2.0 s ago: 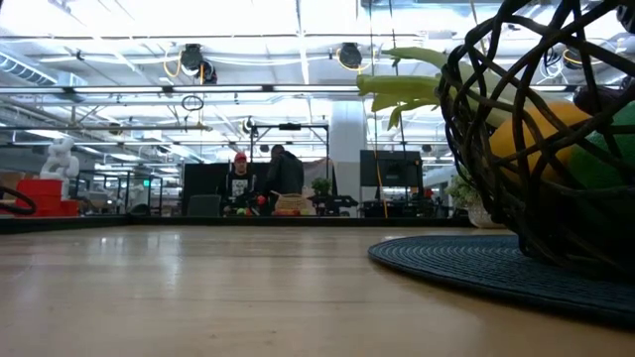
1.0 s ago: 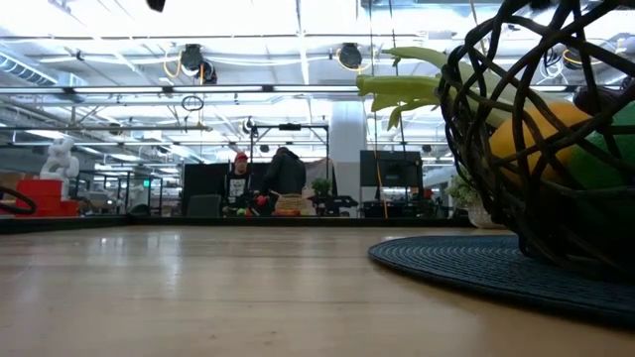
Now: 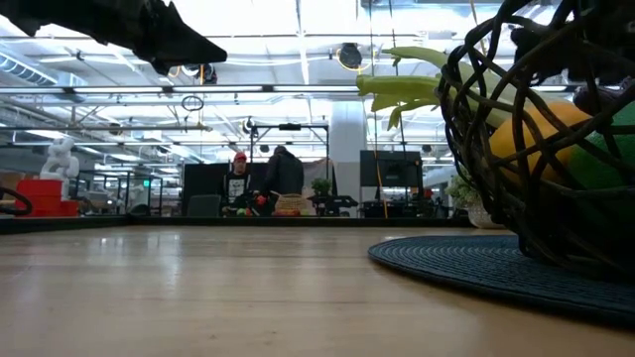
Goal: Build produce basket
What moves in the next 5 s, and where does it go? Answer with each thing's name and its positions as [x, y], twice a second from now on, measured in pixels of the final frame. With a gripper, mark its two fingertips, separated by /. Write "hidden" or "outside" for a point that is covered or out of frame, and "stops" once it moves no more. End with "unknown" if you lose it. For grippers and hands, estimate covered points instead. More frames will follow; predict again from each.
robot's left gripper: [228, 56]/[228, 55] [226, 54]/[226, 54] [222, 57]/[222, 56] [200, 59]/[200, 58] [187, 79]/[186, 78] [170, 90]/[169, 90] [160, 86]/[160, 86] [154, 69]/[154, 68] [155, 82]/[155, 82] [154, 86]/[153, 85] [157, 89]/[157, 89]
robot's right gripper: [510, 37]/[510, 37] [494, 68]/[494, 68] [496, 90]/[496, 90] stops

